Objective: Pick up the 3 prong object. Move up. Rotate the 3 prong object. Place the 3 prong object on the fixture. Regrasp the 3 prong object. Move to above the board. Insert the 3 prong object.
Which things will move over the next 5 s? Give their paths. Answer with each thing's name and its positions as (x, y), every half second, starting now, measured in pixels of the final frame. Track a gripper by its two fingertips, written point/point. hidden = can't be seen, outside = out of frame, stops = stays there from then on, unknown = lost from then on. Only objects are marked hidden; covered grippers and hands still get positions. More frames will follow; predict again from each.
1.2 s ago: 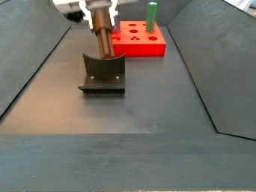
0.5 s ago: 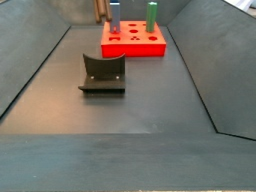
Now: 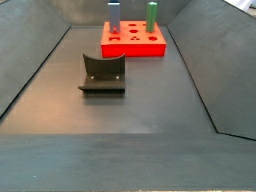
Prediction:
brown three-prong object: hidden hidden hidden hidden hidden (136, 1) (135, 7) (135, 14) (135, 19) (135, 23) (135, 23)
gripper: outside outside outside outside outside outside outside/(138, 0) (129, 6)/(138, 9) (130, 14)/(138, 17) (131, 18)/(138, 21) (128, 22)/(135, 25)

